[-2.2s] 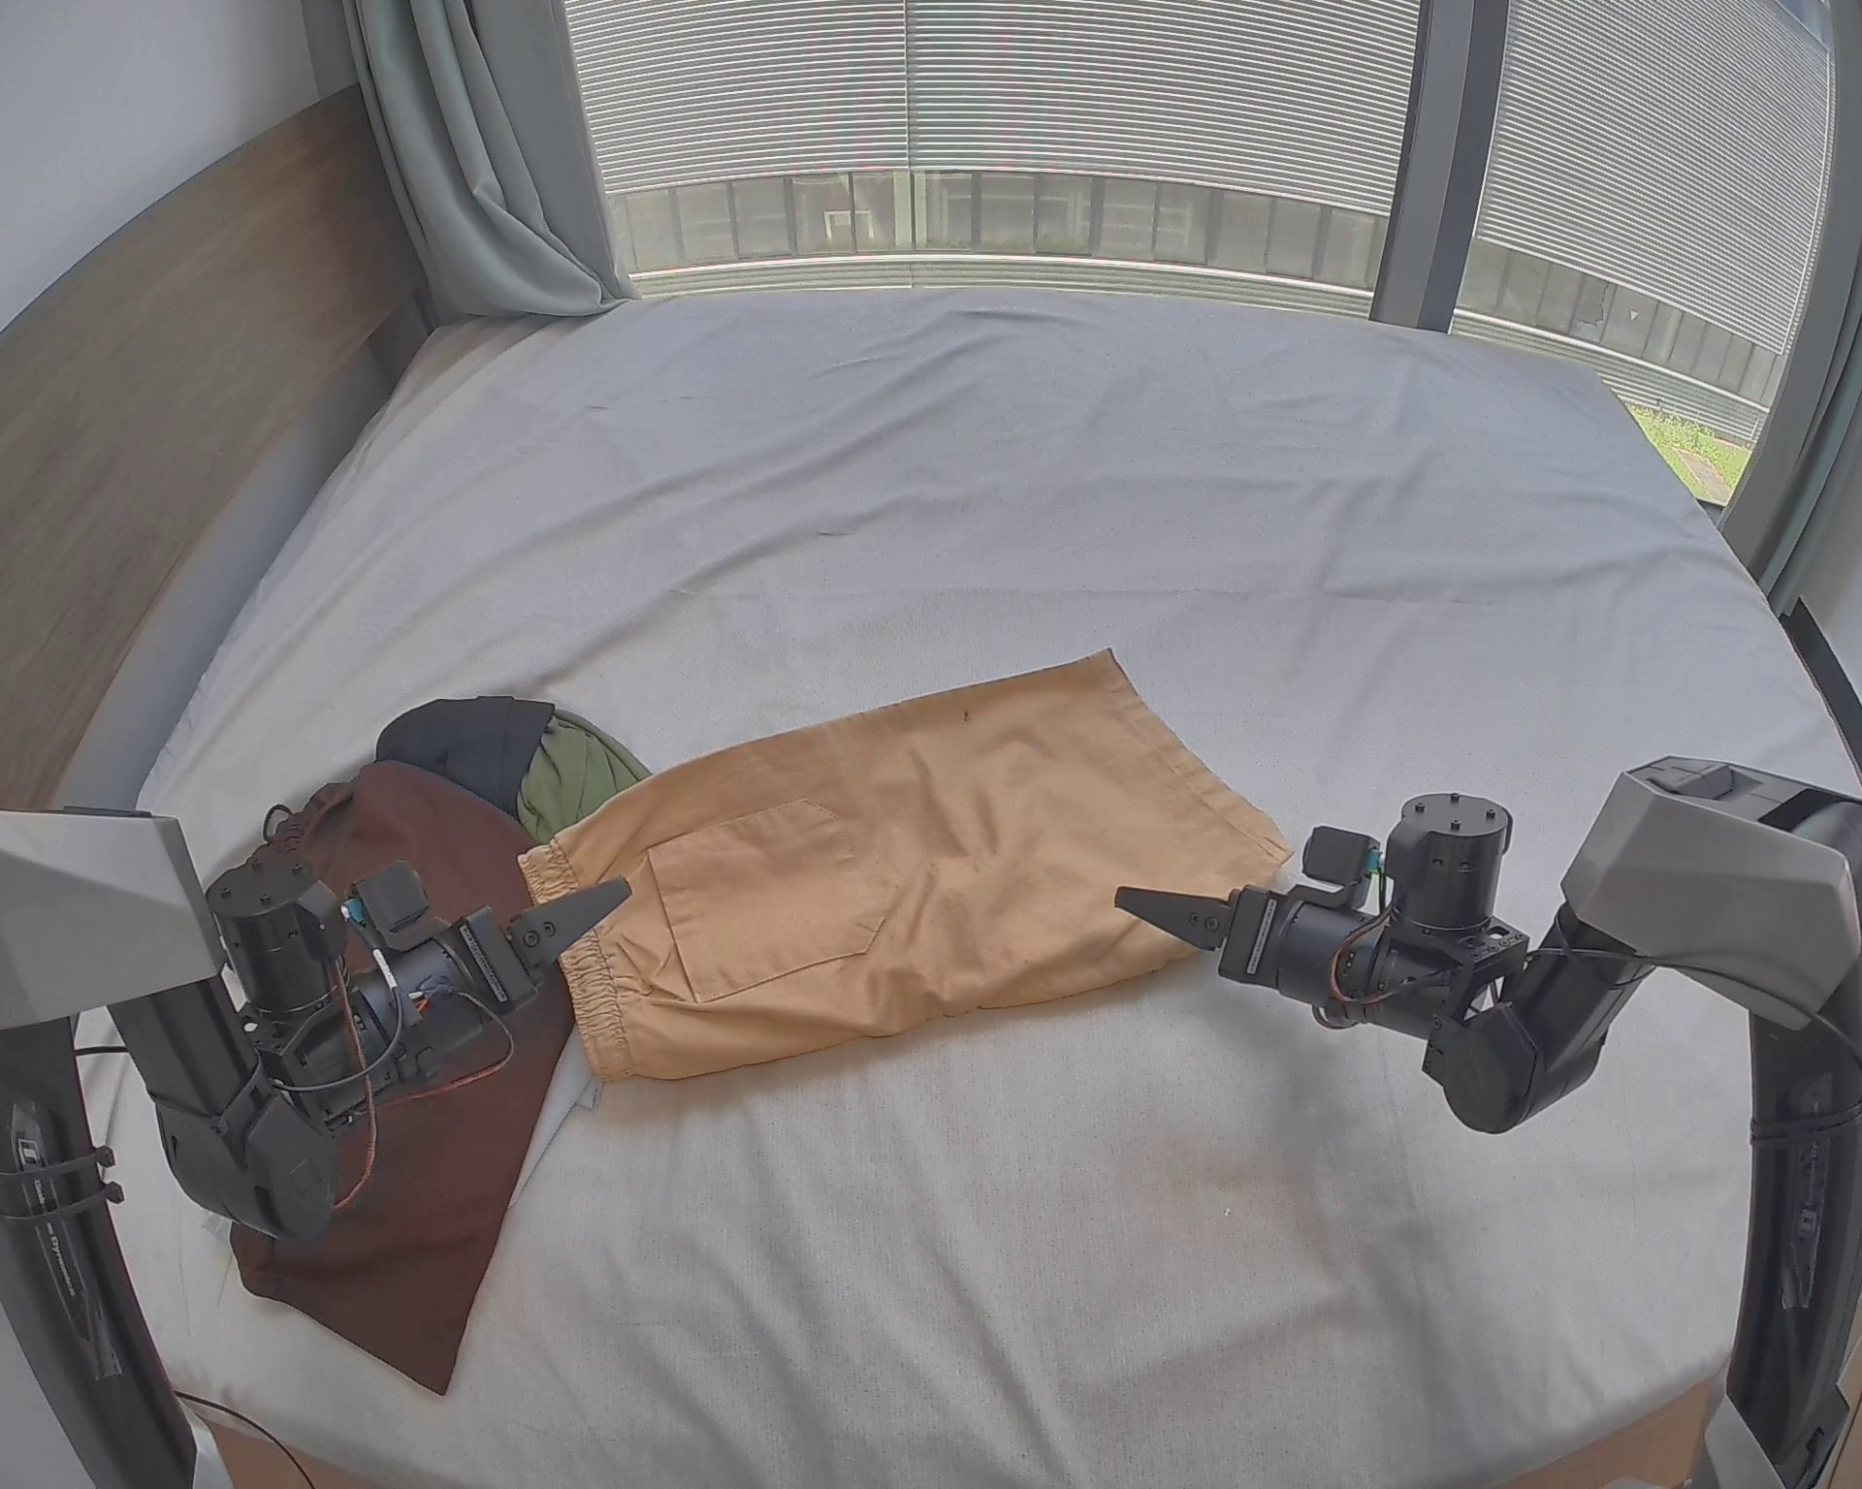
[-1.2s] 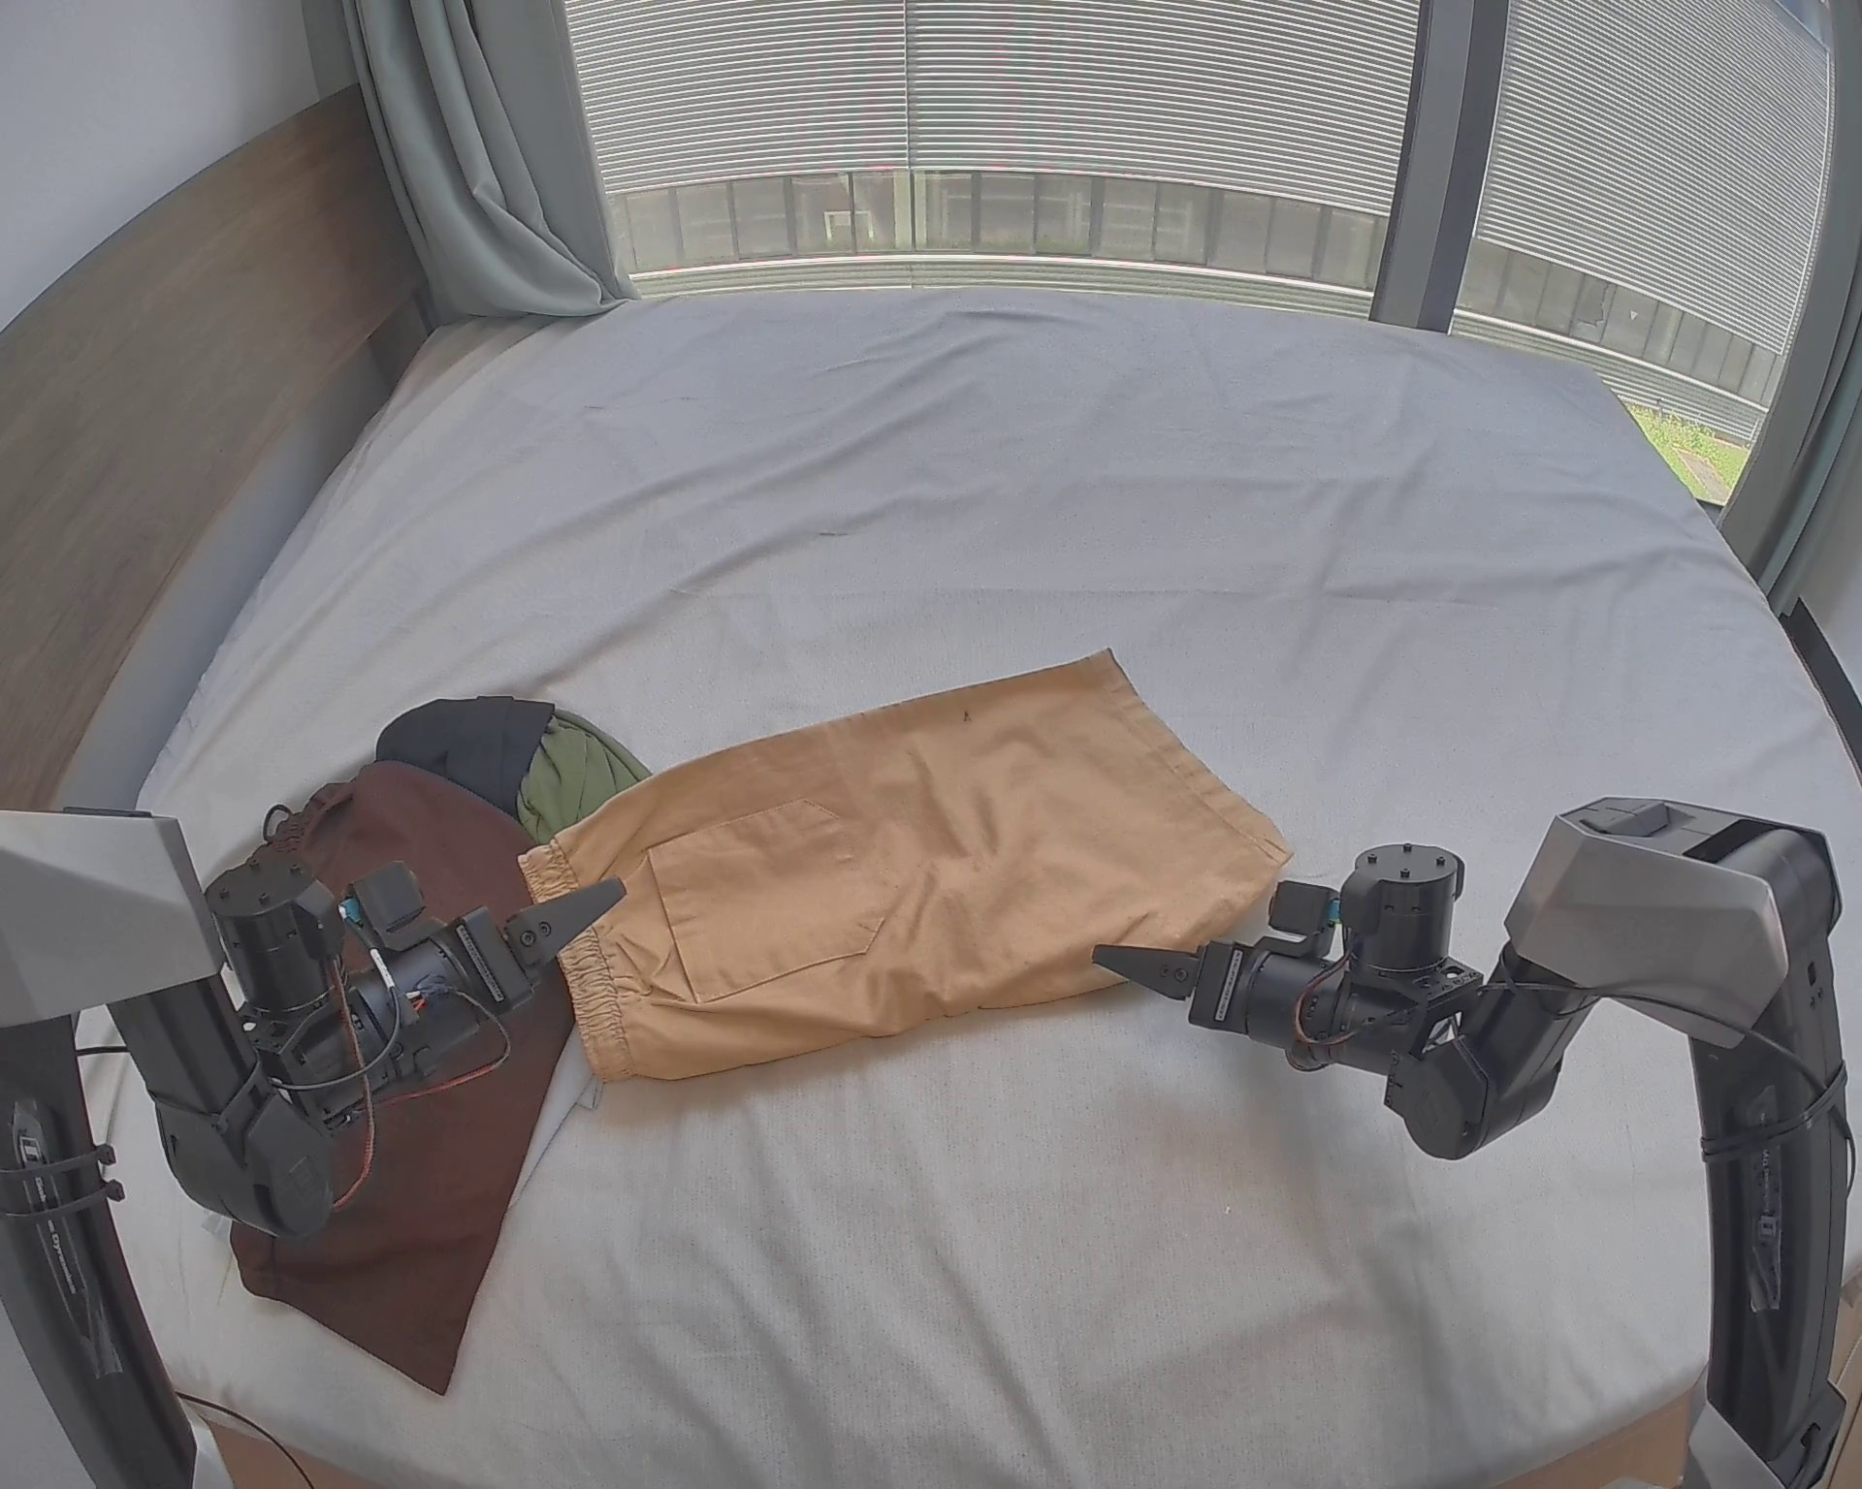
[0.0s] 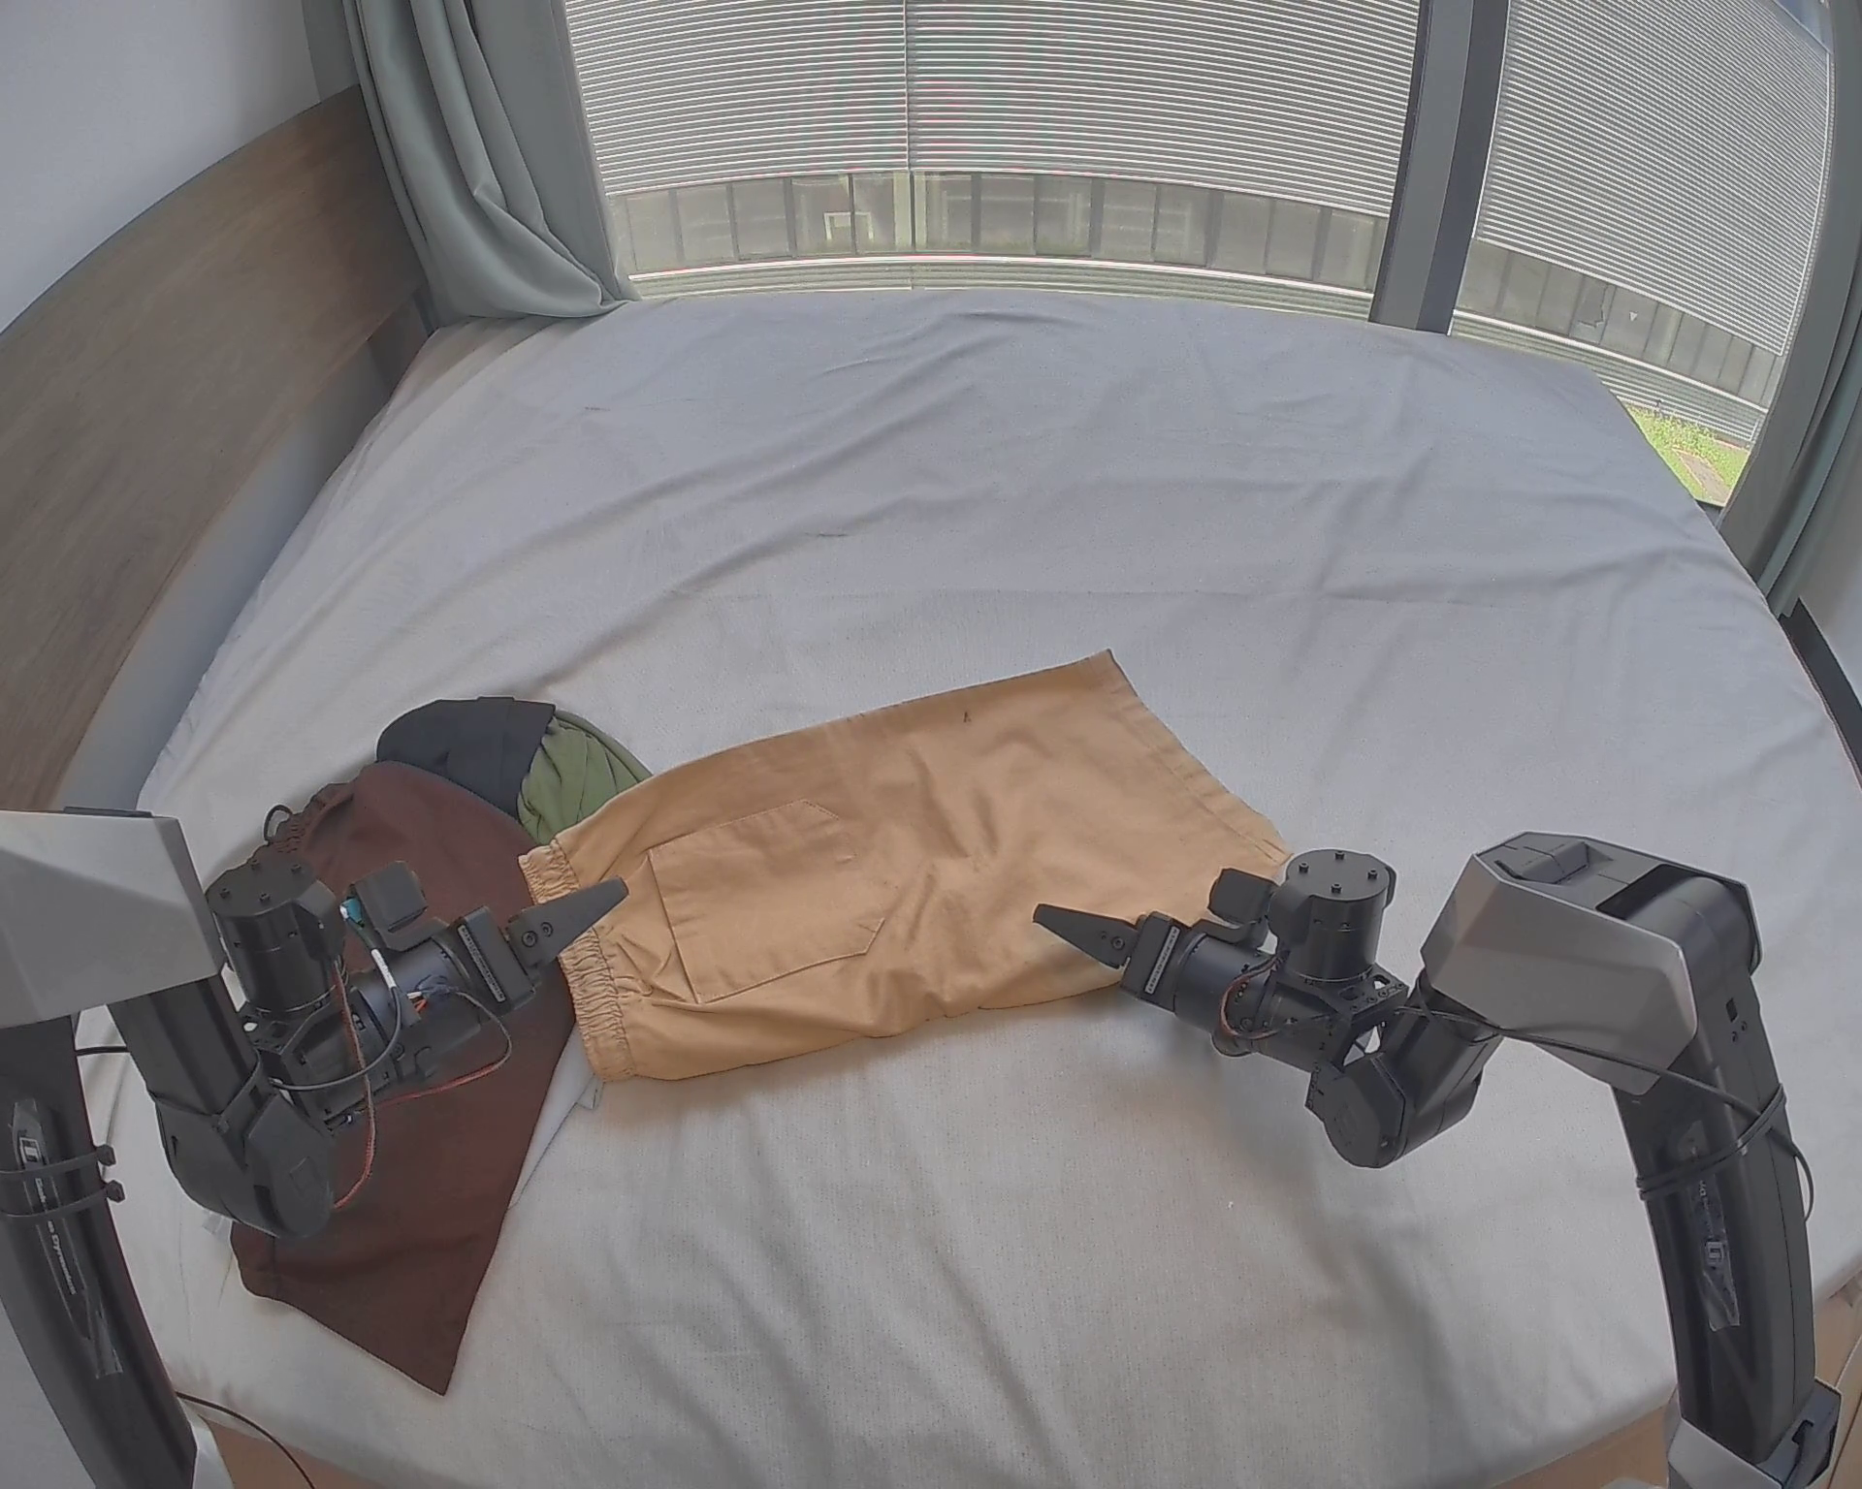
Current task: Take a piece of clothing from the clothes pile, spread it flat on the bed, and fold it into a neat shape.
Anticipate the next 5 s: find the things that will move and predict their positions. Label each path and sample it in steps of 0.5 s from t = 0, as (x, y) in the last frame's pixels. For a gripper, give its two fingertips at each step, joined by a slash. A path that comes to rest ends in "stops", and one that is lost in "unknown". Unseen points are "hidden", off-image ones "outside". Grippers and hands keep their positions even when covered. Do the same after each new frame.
tan shorts: (911, 867) (911, 867) (925, 893) (960, 941) (1001, 1000) (1024, 1047) stops
robot's left gripper: (555, 930)/(622, 893) (560, 929)/(626, 891) (562, 924)/(628, 890) (562, 928)/(634, 904) (577, 937)/(650, 917) (587, 948)/(661, 929) (596, 957)/(671, 942) (595, 969)/(667, 981) (594, 976)/(666, 988) (602, 989)/(672, 1012) (606, 1007)/(676, 1030)
robot's right gripper: (1042, 917)/(1110, 946) (1077, 942)/(1081, 944) (1094, 975)/(1098, 977) (1123, 1031)/(1127, 1032) (1164, 1120)/(1169, 1121) (1172, 1185)/(1177, 1186) (1184, 1190)/(1193, 1190) (1153, 1222)/(1246, 1214) (1160, 1260)/(1251, 1233) (1166, 1174)/(1252, 1148) (1172, 1127)/(1257, 1107)

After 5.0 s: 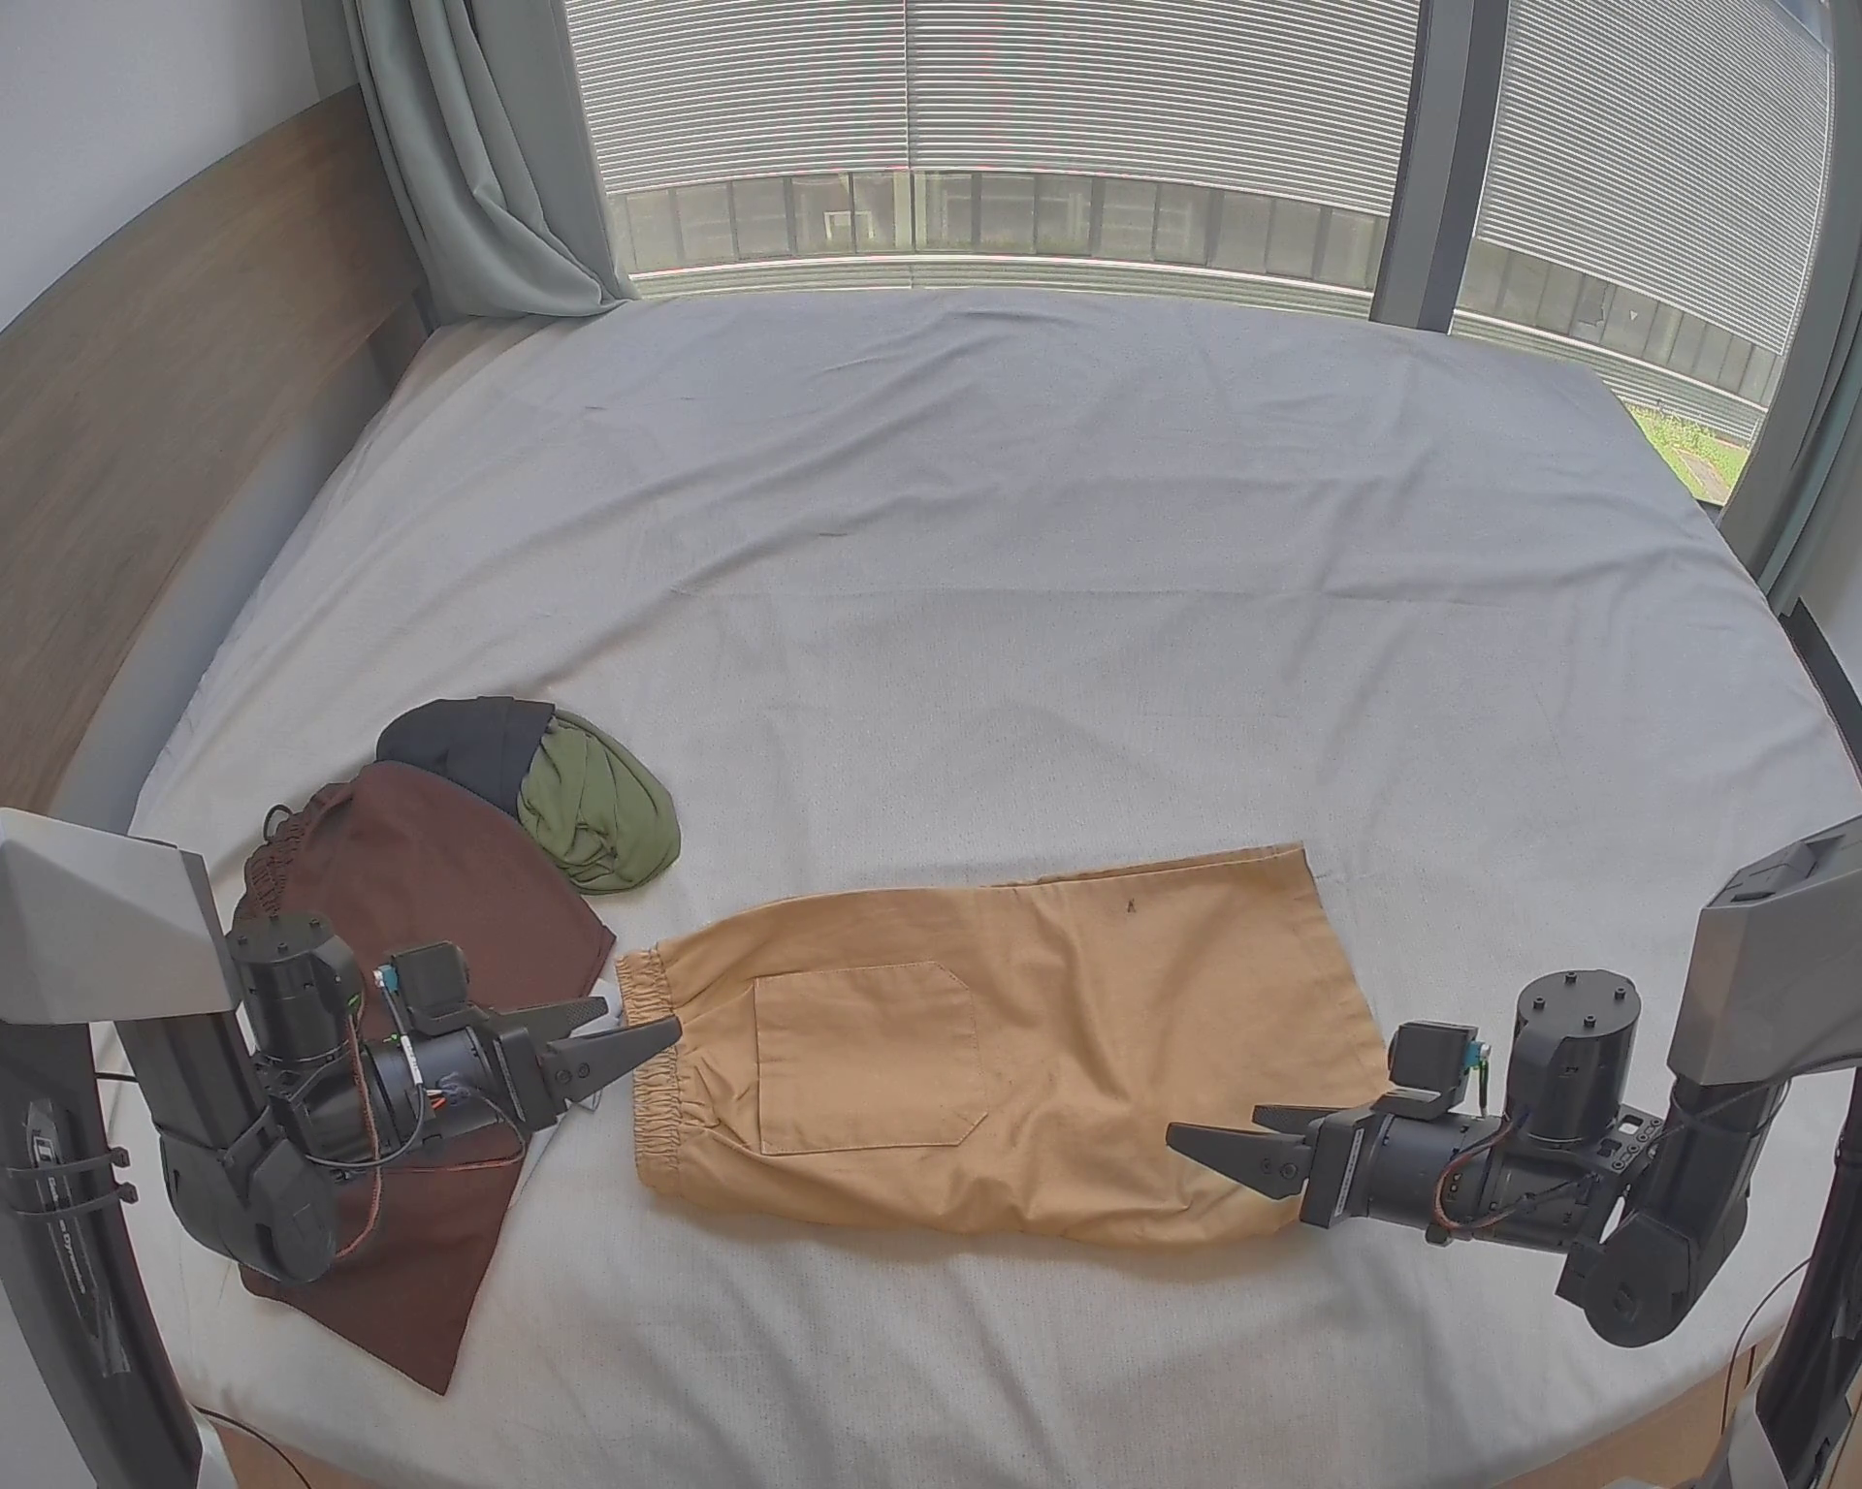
tan shorts: (1030, 1056) (1030, 1056) (1030, 1056) (1030, 1056) (1030, 1056) (1030, 1056) (1025, 1054) (1017, 1051) (987, 1055) (973, 1060) (963, 1064)
robot's left gripper: (606, 1007)/(676, 1030) (617, 1035)/(687, 1055) (637, 1076)/(707, 1092) (650, 1110)/(718, 1111) (681, 1103)/(750, 1066) (699, 1094)/(776, 1055) (734, 1072)/(743, 1067) (725, 1058)/(734, 1053) (697, 1054)/(704, 1049) (676, 1044)/(684, 1040) (666, 1048)/(673, 1042)
robot's right gripper: (1172, 1127)/(1257, 1107) (1168, 1137)/(1253, 1118) (1162, 1146)/(1247, 1128) (1154, 1159)/(1241, 1140) stops

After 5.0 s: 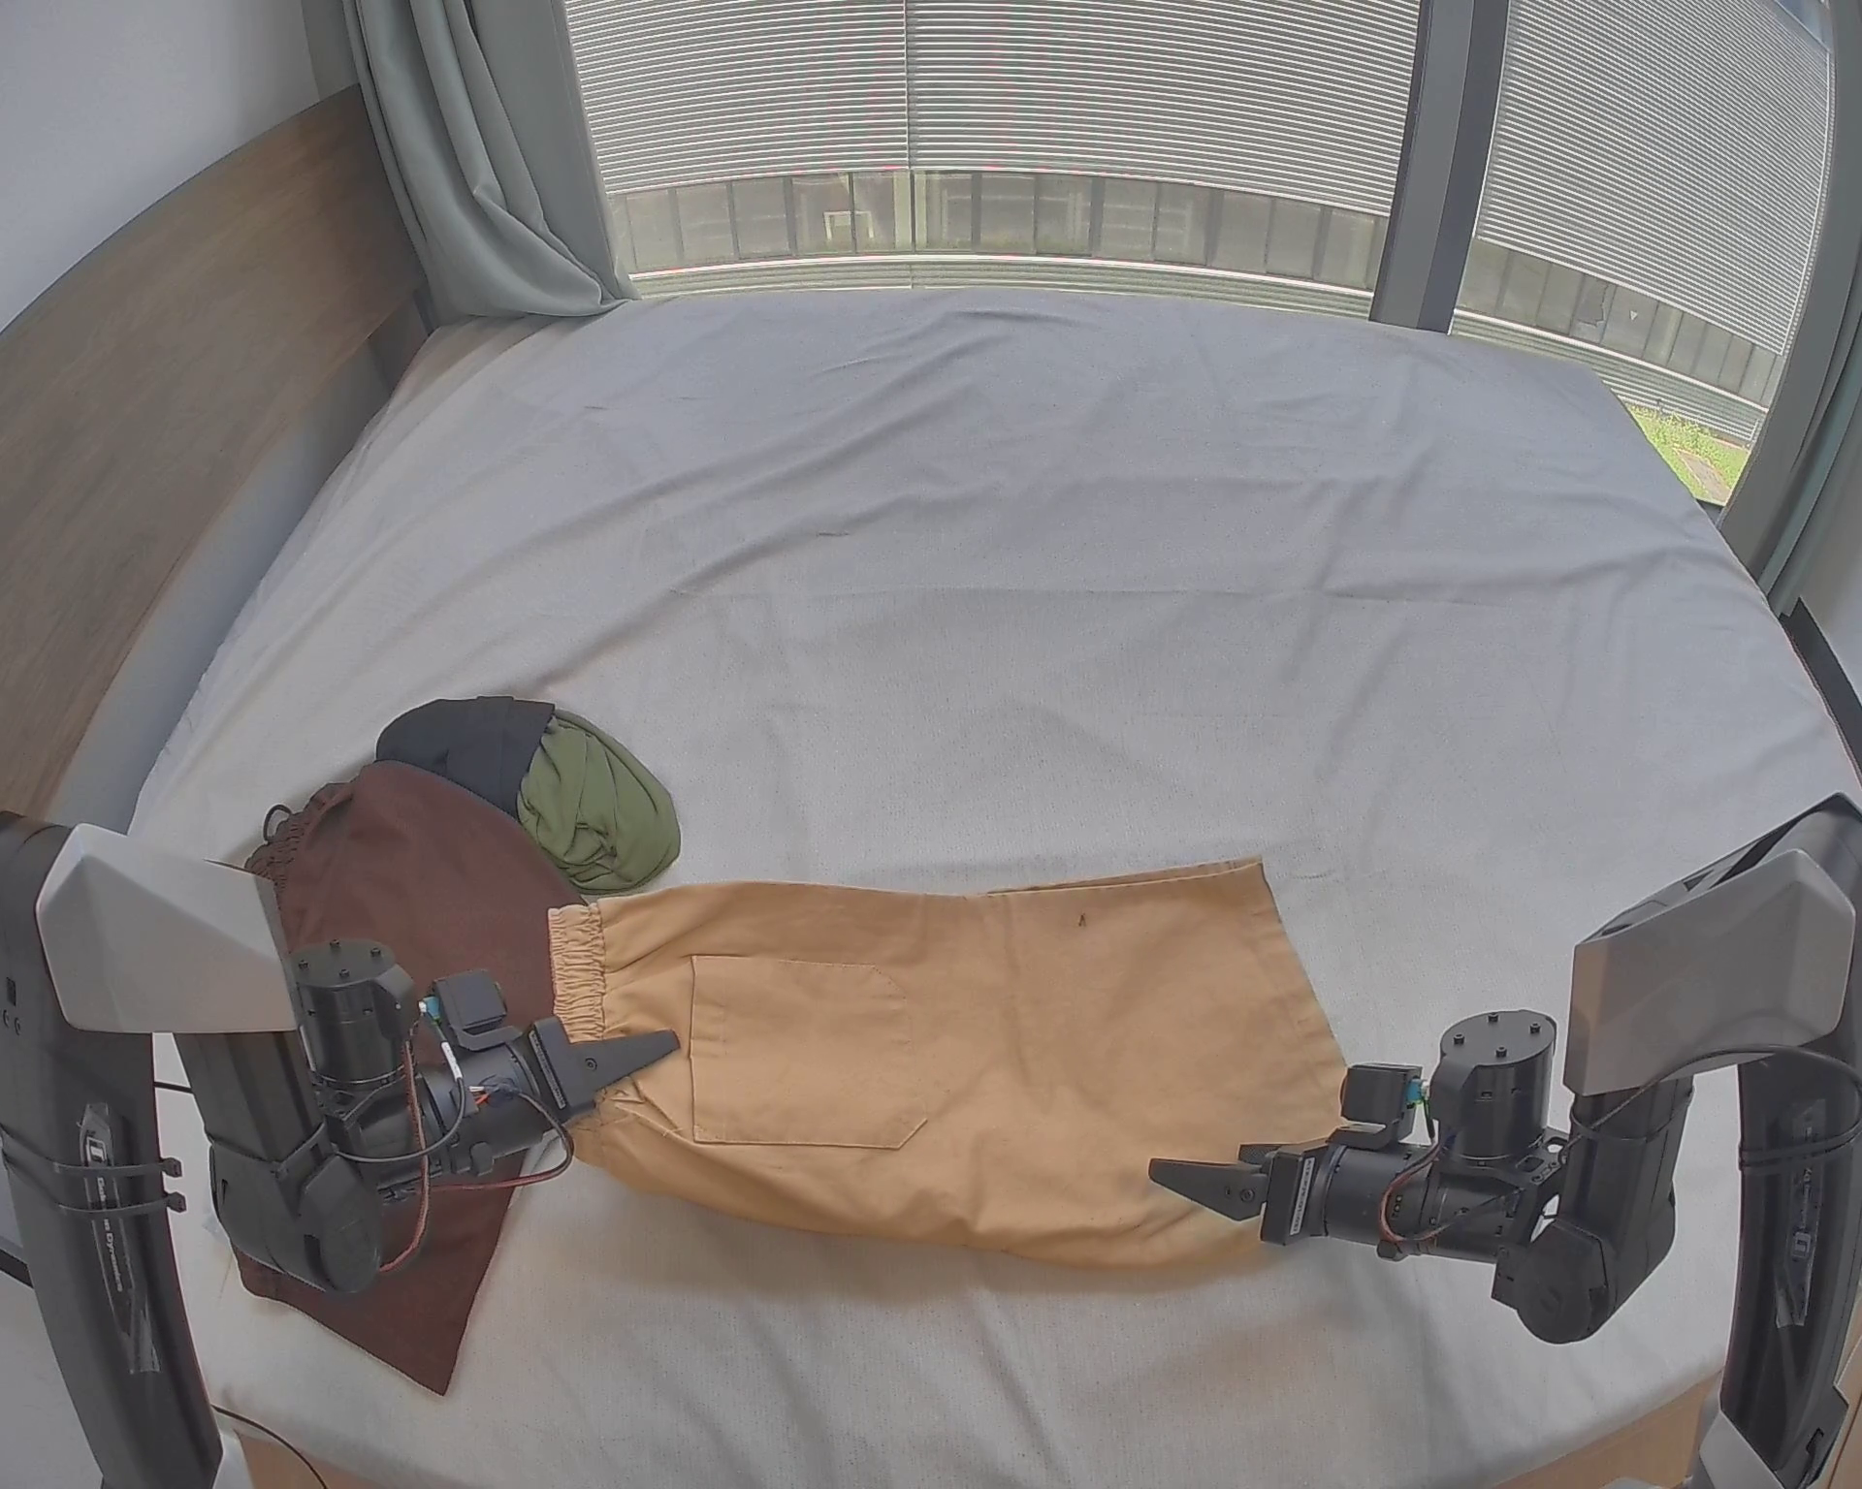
tan shorts: (963, 1064) (943, 1073) (908, 1091) (897, 1088) (917, 1090) (938, 1087) (973, 1082) (1008, 1082) (1044, 1082) (1068, 1085) (1075, 1094)
robot's left gripper: (666, 1048)/(673, 1042) (646, 1062)/(652, 1059) (601, 1059)/(607, 1056) (586, 1049)/(591, 1046) (639, 1030)/(645, 1028) (693, 1010)/(702, 1008) (779, 987)/(787, 984) (871, 970)/(878, 966) (967, 990)/(975, 986) (1037, 1028)/(1046, 1024) (1071, 1037)/(1079, 1032)
robot's right gripper: (1155, 1161)/(1242, 1145) (1153, 1145)/(1240, 1129) (1154, 1138)/(1241, 1122) (1151, 1136)/(1238, 1120) (1151, 1124)/(1238, 1107) (1147, 1120)/(1235, 1101) (1151, 1103)/(1238, 1085) (1158, 1068)/(1244, 1053) (1165, 1034)/(1249, 1021) (1174, 1007)/(1258, 997) (1182, 990)/(1264, 982)

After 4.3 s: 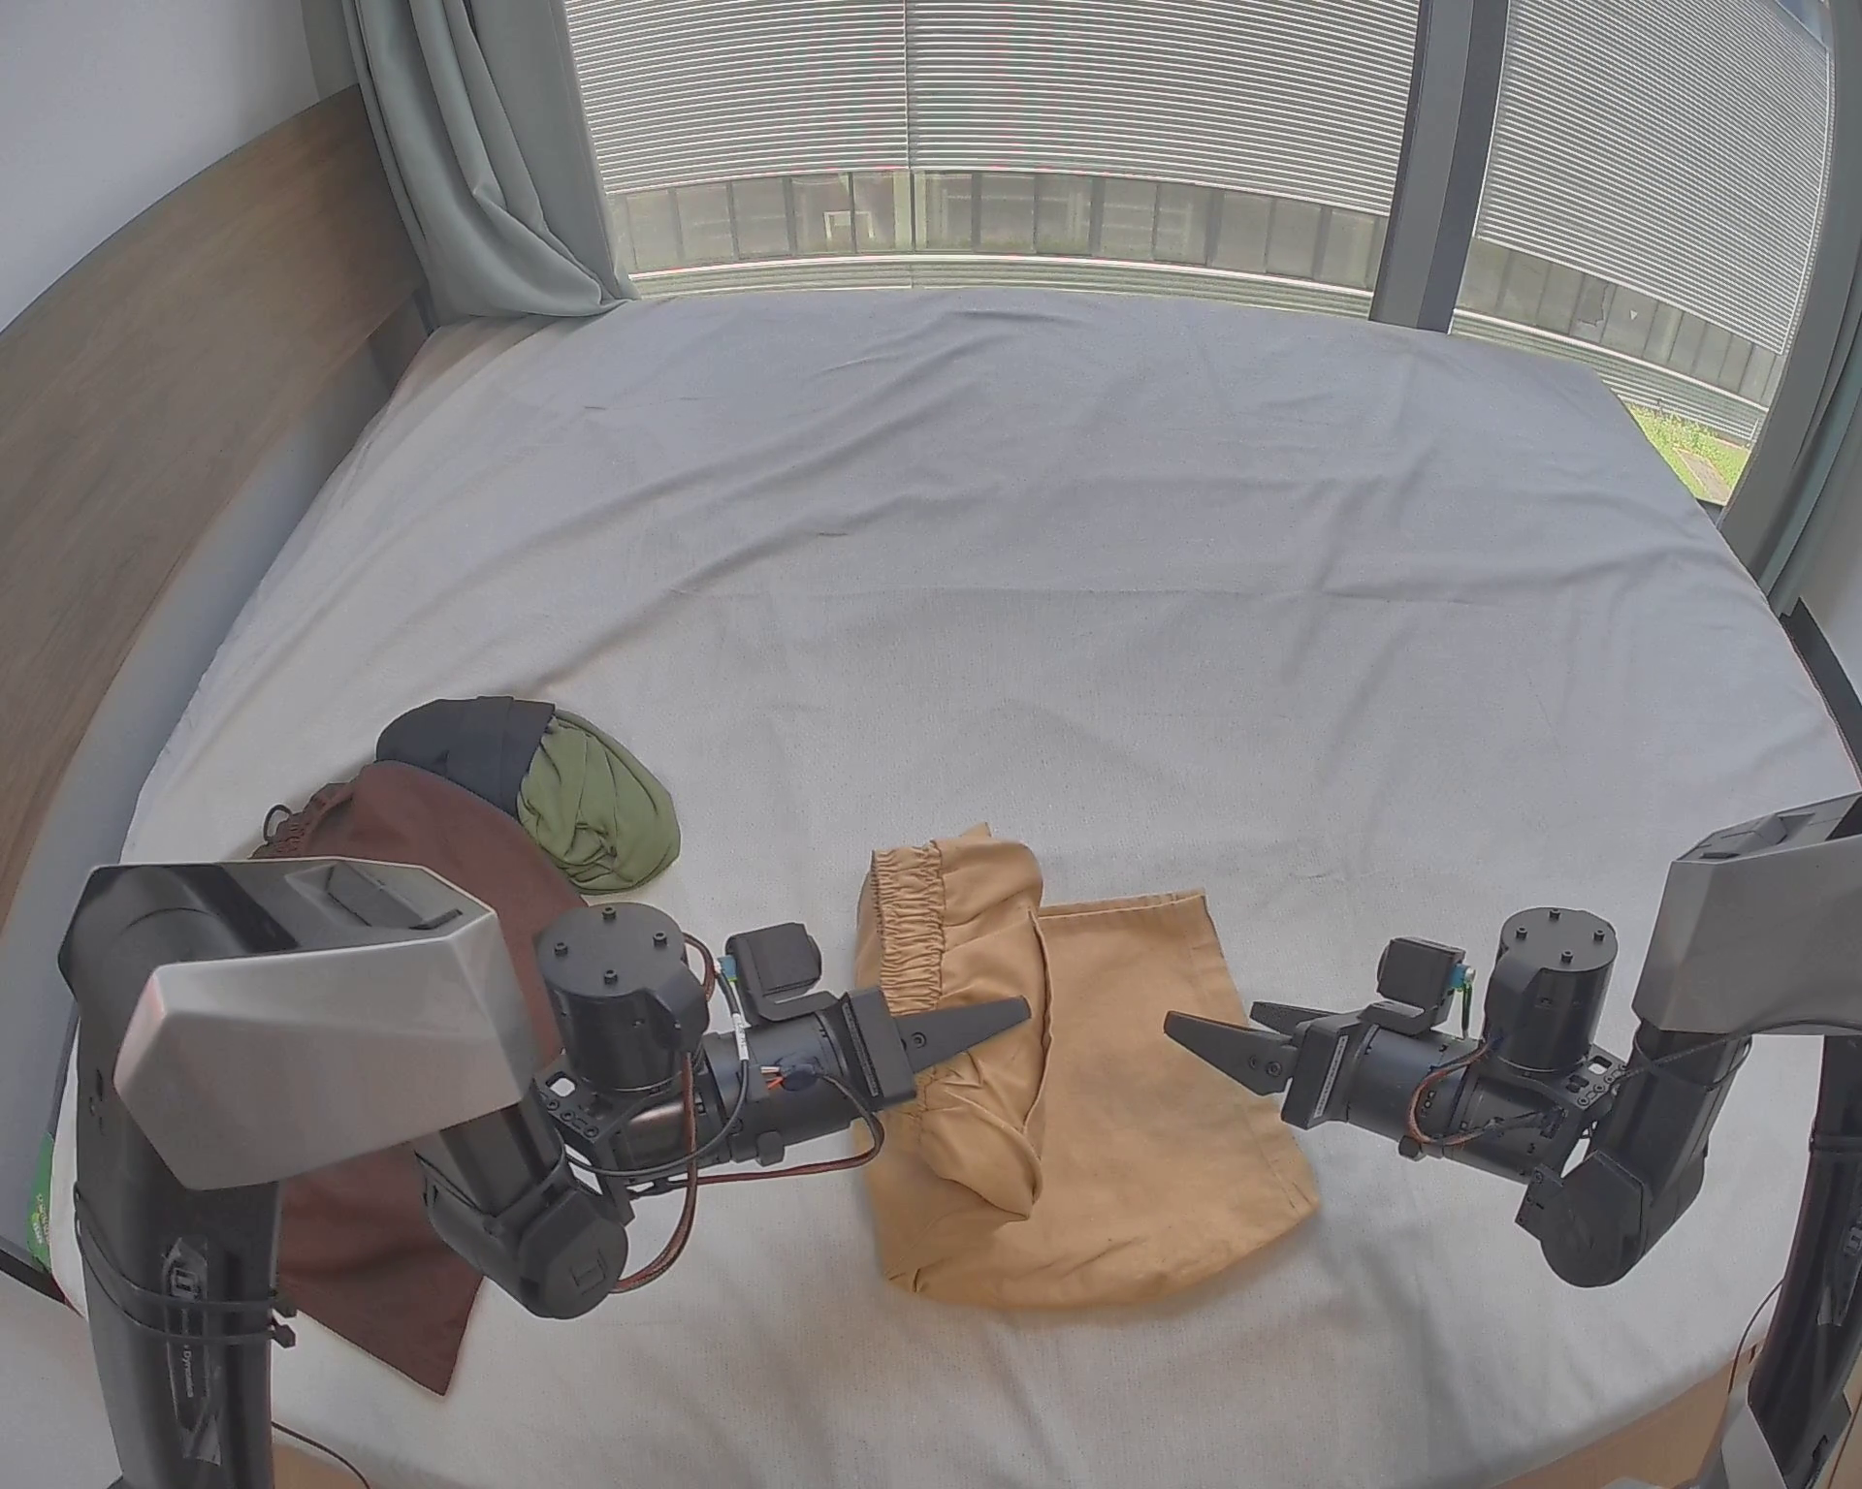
robot's left gripper: (1014, 1017)/(1023, 1013) (1064, 1026)/(1073, 1021) (1058, 1054)/(1100, 1031) (1019, 1039)/(1096, 1006) (911, 1004)/(988, 974) (768, 968)/(841, 942) (686, 955)/(762, 949) (679, 979)/(759, 986) (633, 986)/(723, 1031) (566, 965)/(655, 1065) (540, 955)/(630, 1063)
robot's right gripper: (1172, 1015)/(1256, 1004) (1180, 994)/(1264, 984) (1184, 987)/(1267, 978) (1180, 993)/(1263, 984) (1151, 1063)/(1236, 1047) (1144, 1154)/(1232, 1133) (1143, 1209)/(1234, 1180) (1149, 1209)/(1239, 1178) (1173, 1164)/(1260, 1129) (1189, 1156)/(1275, 1125) (1218, 1160)/(1304, 1139)

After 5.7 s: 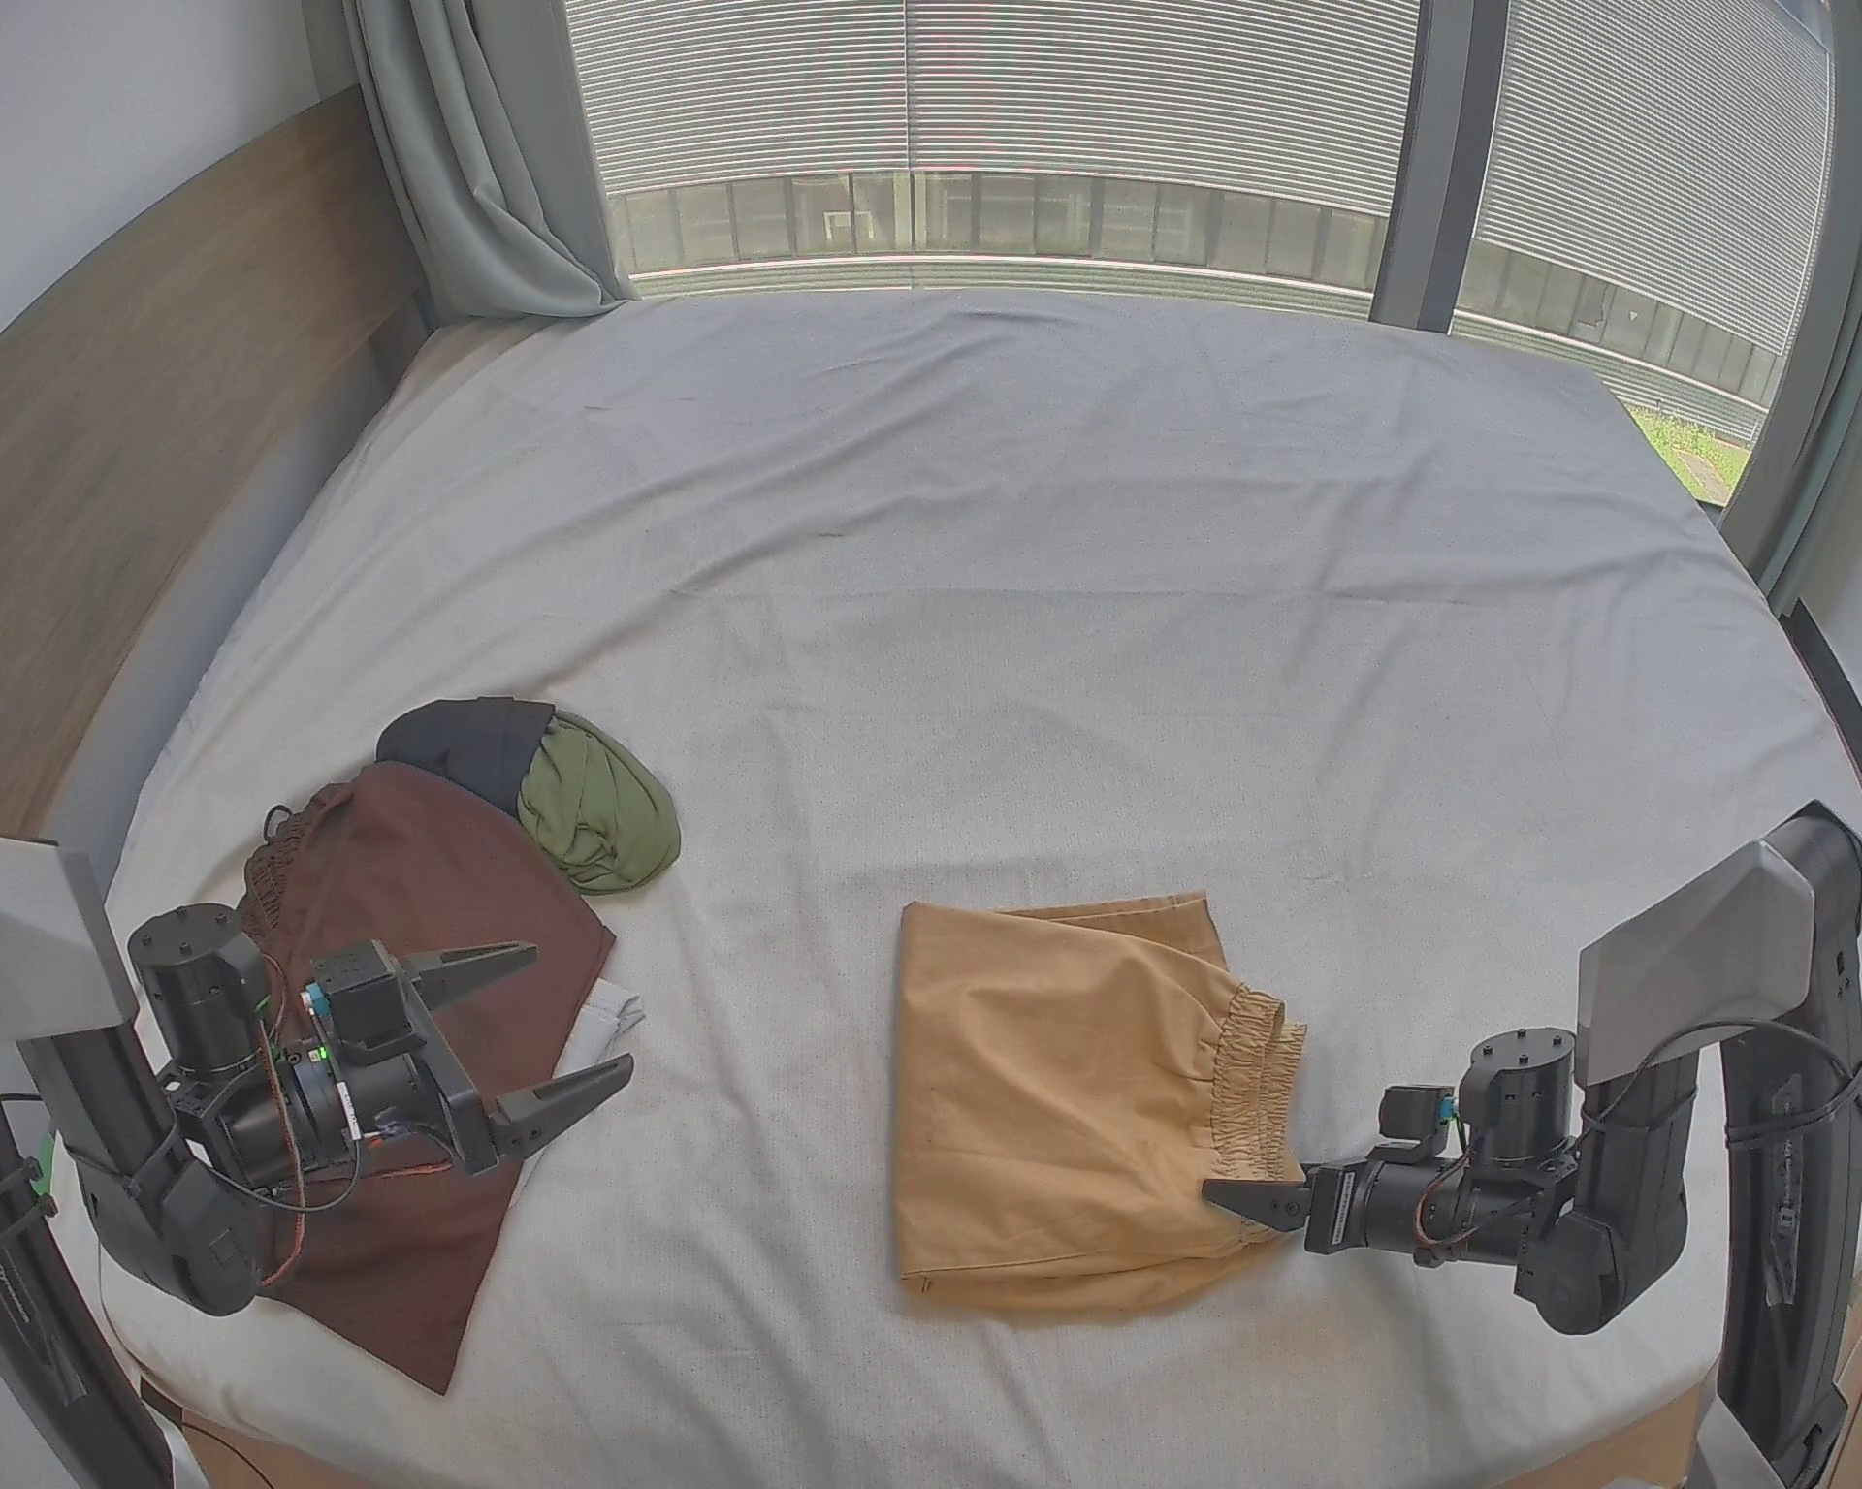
tan shorts: (1088, 1108) (1088, 1108) (1088, 1108) (1088, 1108) (1084, 1104) (1078, 1097) (1075, 1087) (1069, 1082) (1054, 1043) (1037, 985) (1021, 927)
robot's right gripper: (1208, 1185)/(1292, 1172) (1158, 1187)/(1239, 1184) (1189, 1190)/(1206, 1189) (1180, 1193)/(1198, 1192) (1170, 1172)/(1187, 1170) (1161, 1144)/(1178, 1141) (1154, 1113)/(1169, 1109) (1140, 1086)/(1153, 1080) (1120, 1042)/(1133, 1036) (1104, 983)/(1114, 978) (1086, 875)/(1094, 873)

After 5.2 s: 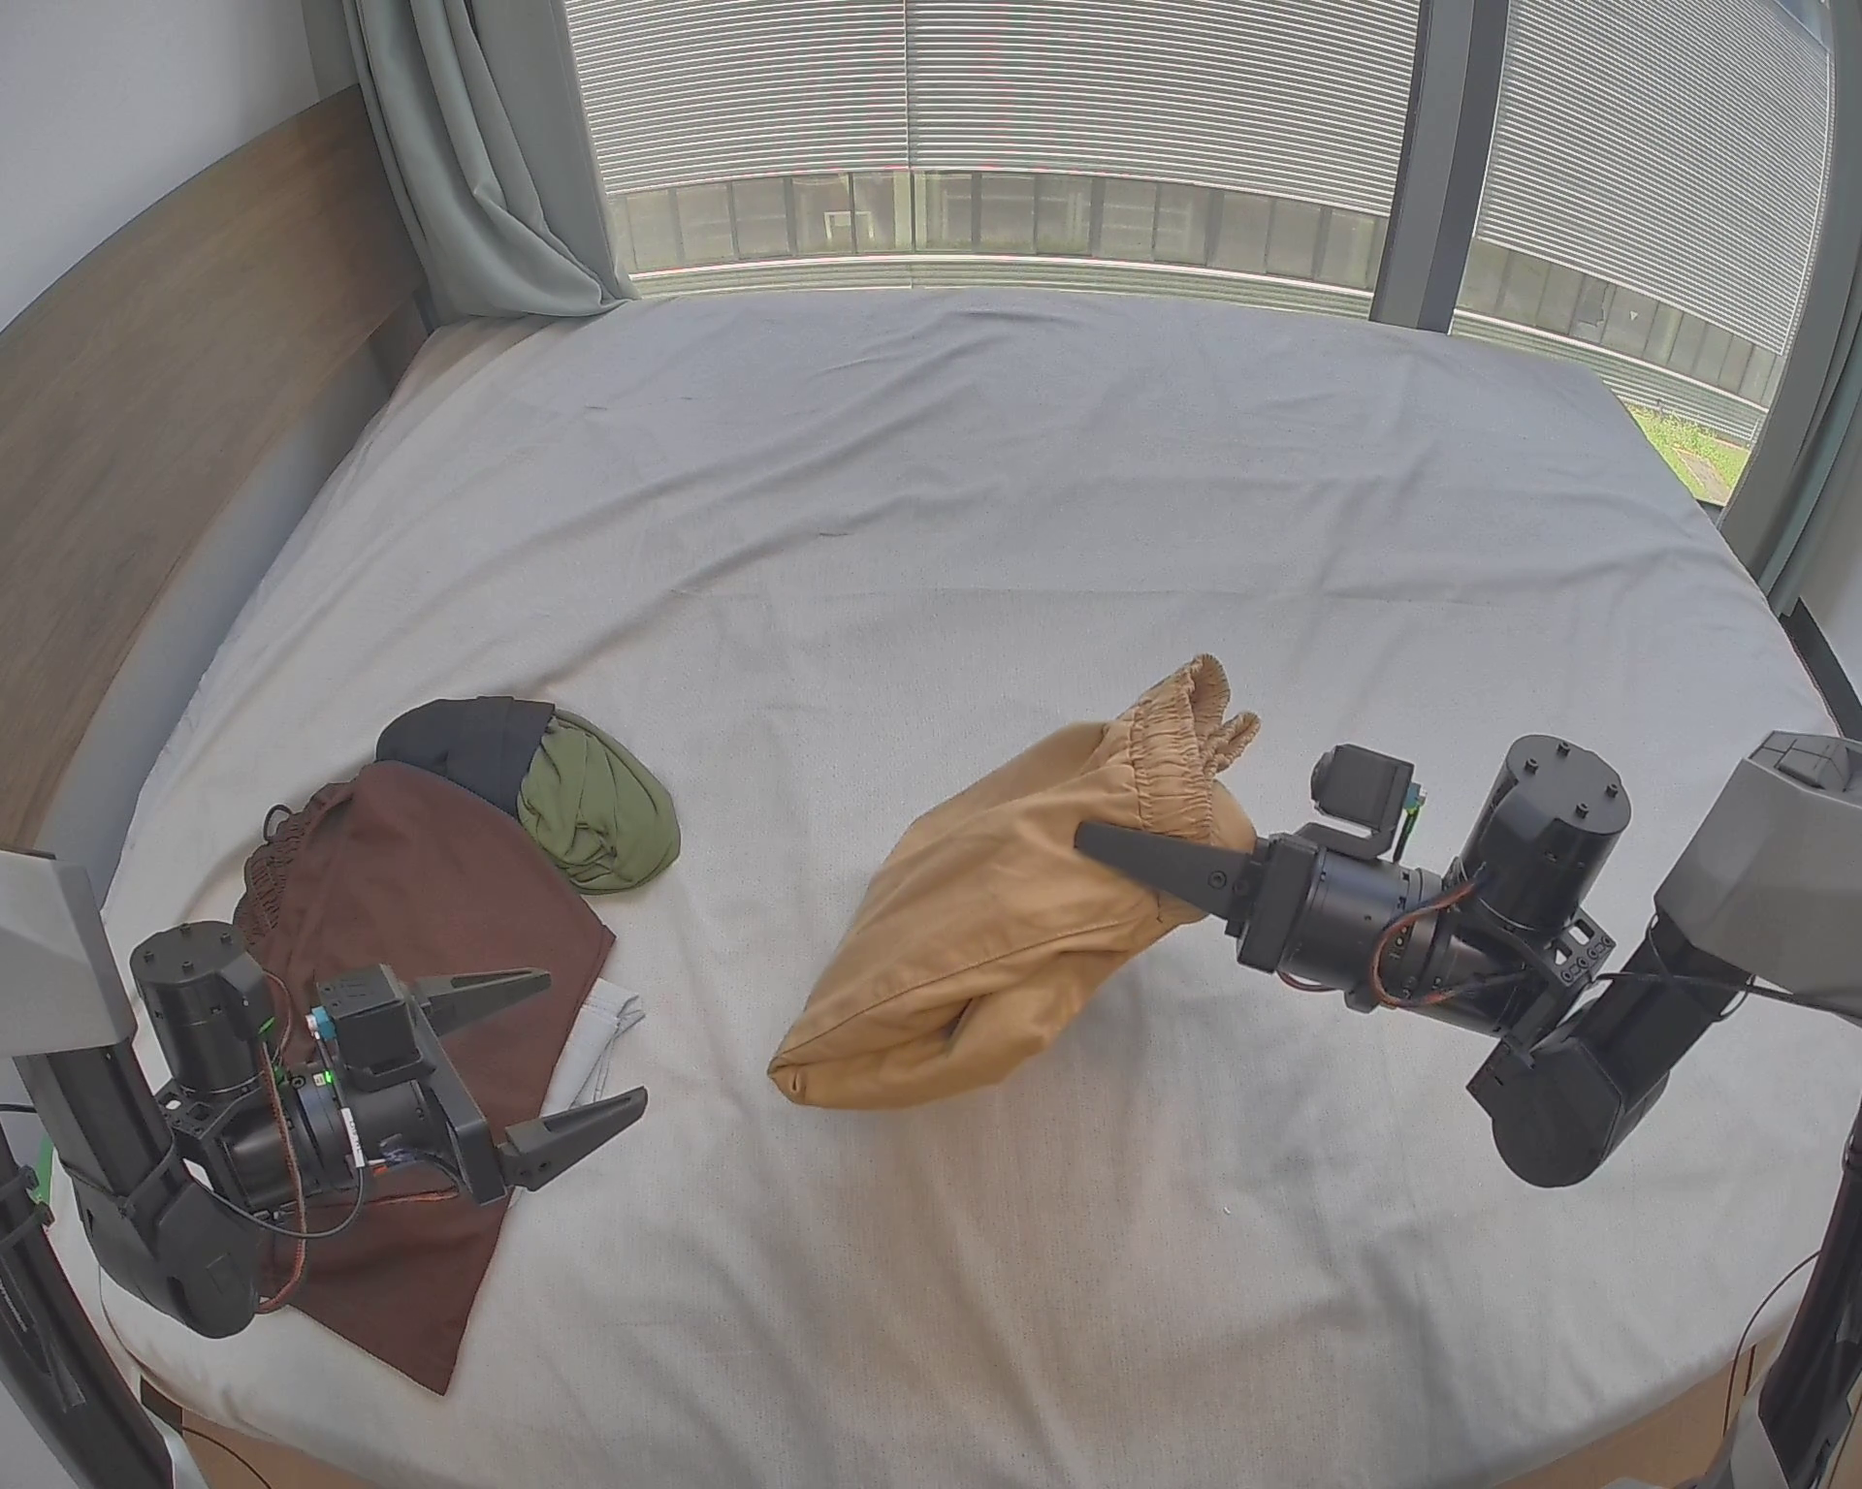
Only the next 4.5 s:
tan shorts: (1015, 907) (978, 814) (944, 749) (929, 756) (942, 713) (944, 695) (943, 771) (957, 832) stops
robot's right gripper: (1082, 827)/(1089, 827) (1049, 706)/(1053, 713) (1000, 661)/(1005, 671) (988, 681)/(995, 690) (995, 631)/(1001, 641) (997, 572)/(1003, 582) (989, 732)/(997, 741) (1035, 835)/(1044, 841) (1047, 861)/(1056, 867) (1047, 861)/(1056, 867)

